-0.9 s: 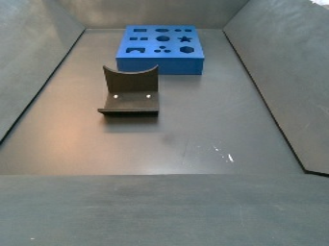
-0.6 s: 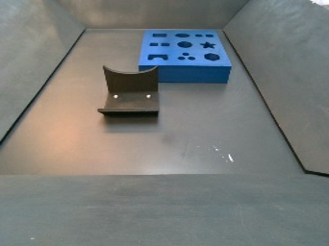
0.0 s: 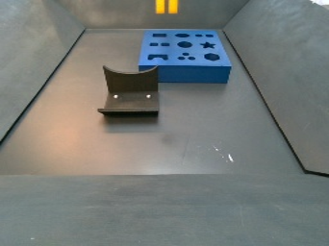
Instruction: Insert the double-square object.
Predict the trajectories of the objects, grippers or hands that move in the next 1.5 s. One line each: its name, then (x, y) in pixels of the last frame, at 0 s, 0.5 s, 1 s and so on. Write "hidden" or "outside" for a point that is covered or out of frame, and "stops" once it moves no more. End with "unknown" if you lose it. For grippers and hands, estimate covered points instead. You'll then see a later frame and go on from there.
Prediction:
yellow double-square peg: (167, 6) (159, 13) (159, 16) (159, 20)

